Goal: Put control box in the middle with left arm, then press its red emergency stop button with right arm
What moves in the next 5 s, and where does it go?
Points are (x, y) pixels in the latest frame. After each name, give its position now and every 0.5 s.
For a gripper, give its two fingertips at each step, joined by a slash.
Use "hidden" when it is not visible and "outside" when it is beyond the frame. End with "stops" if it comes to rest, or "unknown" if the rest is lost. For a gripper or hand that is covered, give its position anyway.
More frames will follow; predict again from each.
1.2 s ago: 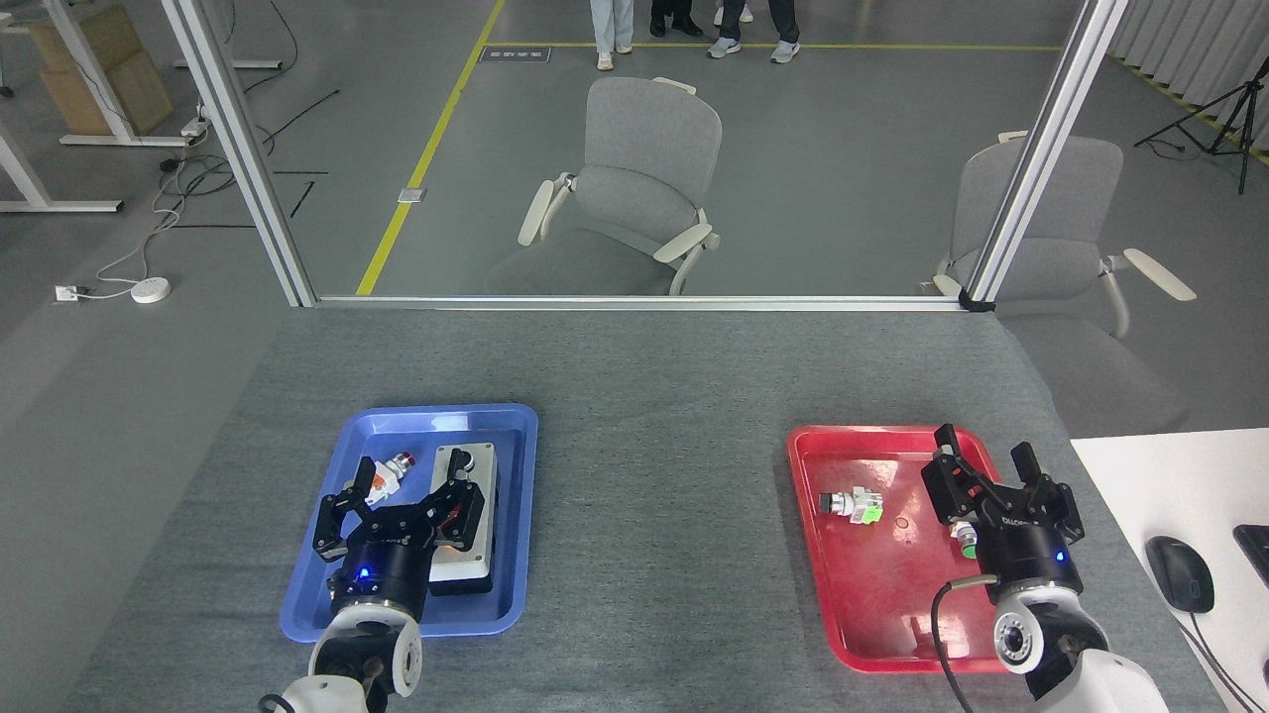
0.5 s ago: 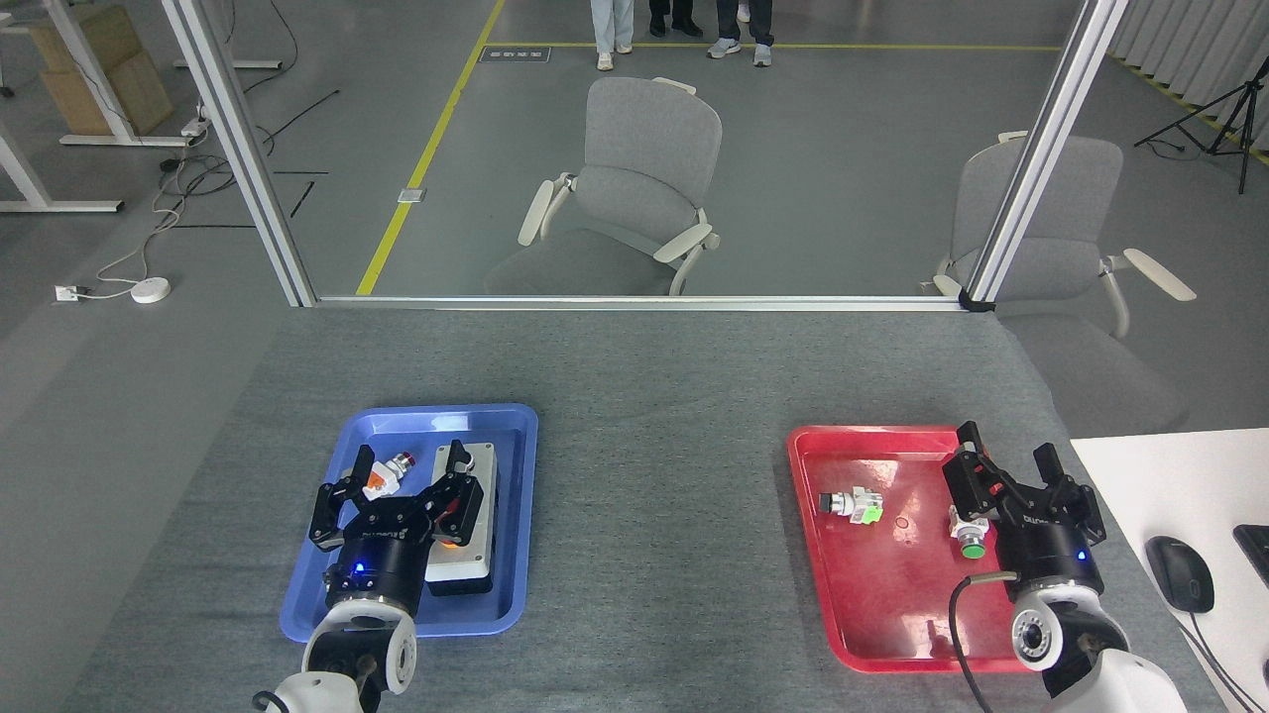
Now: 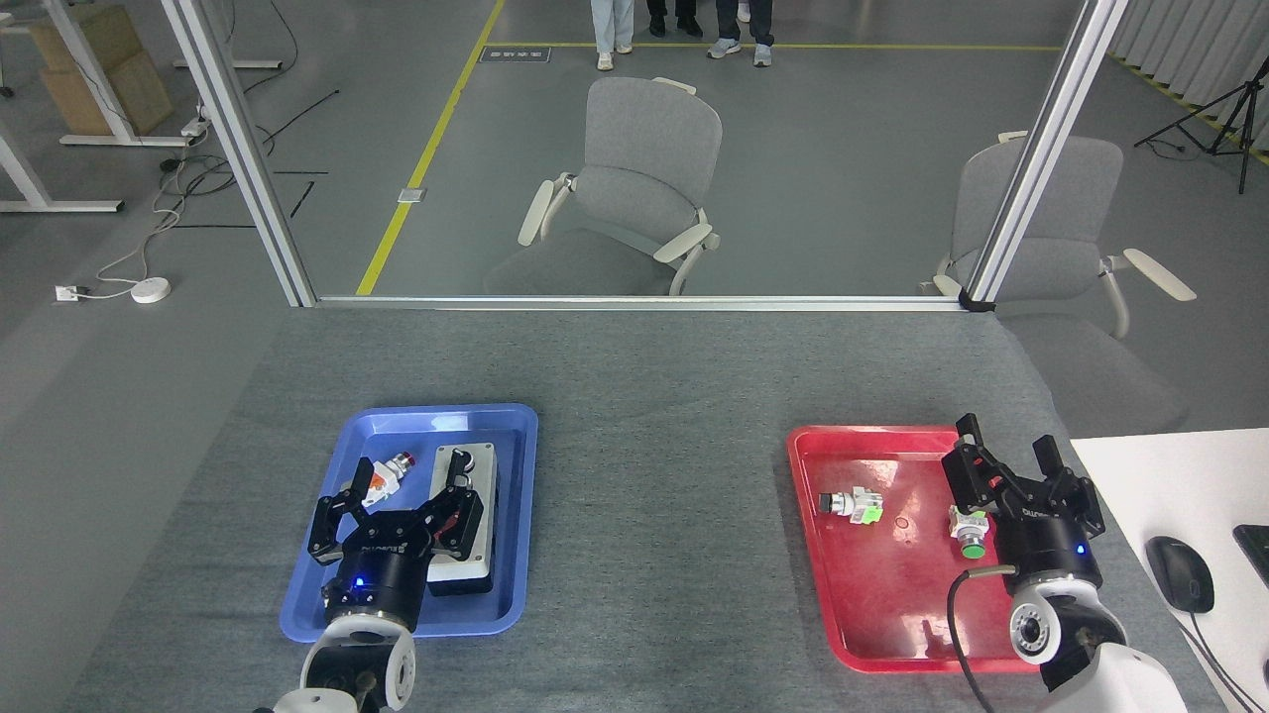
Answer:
grey control box with buttons: (460, 515) (460, 515) (460, 515) (460, 515) (460, 514) (458, 506) (504, 490) (599, 478) (684, 518) (679, 534) (673, 540)
robot's left gripper: (366, 461)/(448, 455) (374, 468)/(457, 468) (374, 492)/(456, 490) (396, 530)/(475, 526) (419, 551)/(494, 547) (434, 542)/(470, 539) (455, 508)/(489, 505) (570, 504)/(605, 506) (657, 543)/(689, 553) (649, 548)/(681, 559) (626, 556)/(687, 577)

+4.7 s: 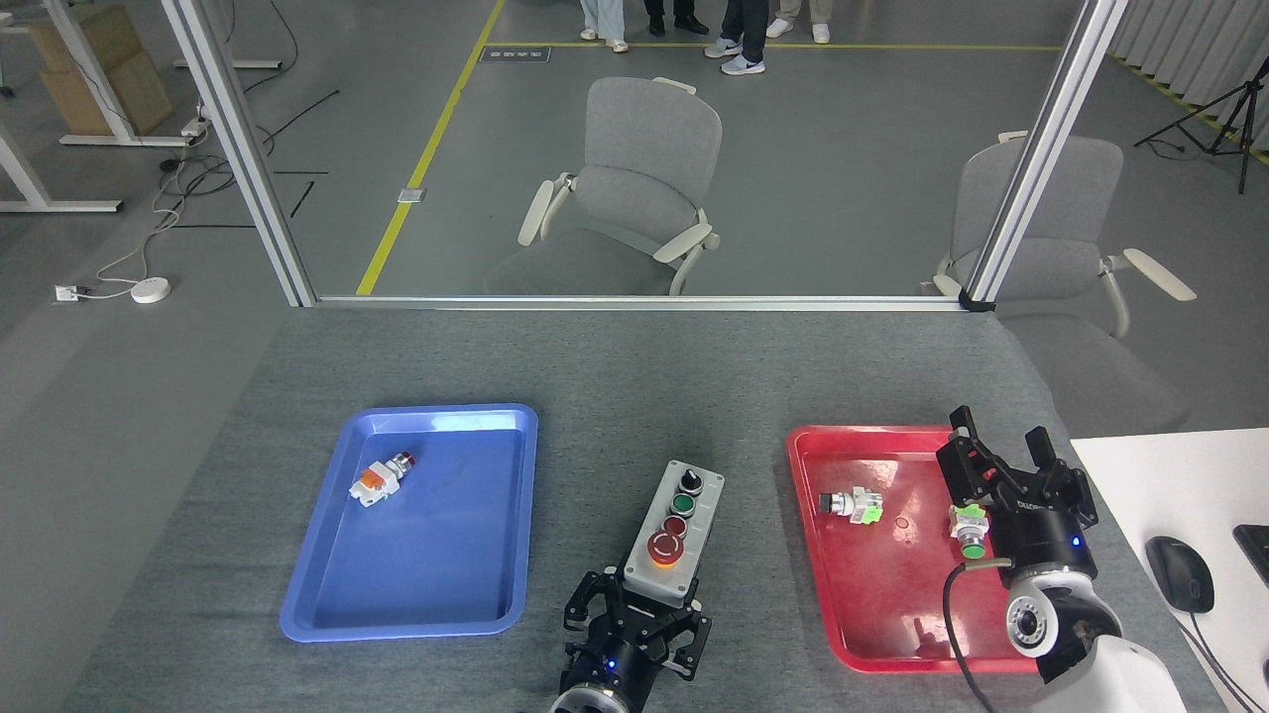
robot's left gripper: (641, 553)/(677, 566) (620, 558)/(689, 581) (624, 550)/(696, 575) (627, 525)/(705, 547) (447, 504)/(525, 506) (345, 491)/(425, 491) (318, 492)/(399, 497) (292, 492)/(374, 500) (290, 489)/(372, 496) (285, 488)/(367, 492) (276, 489)/(357, 488)
robot's right gripper: (1030, 429)/(961, 412) (1030, 428)/(960, 411) (971, 404)/(964, 403) (816, 431)/(816, 431) (713, 504)/(713, 504) (677, 524)/(677, 524) (663, 539)/(663, 539) (668, 555)/(668, 555) (734, 479)/(691, 495) (908, 453)/(856, 433) (1007, 496)/(938, 473)

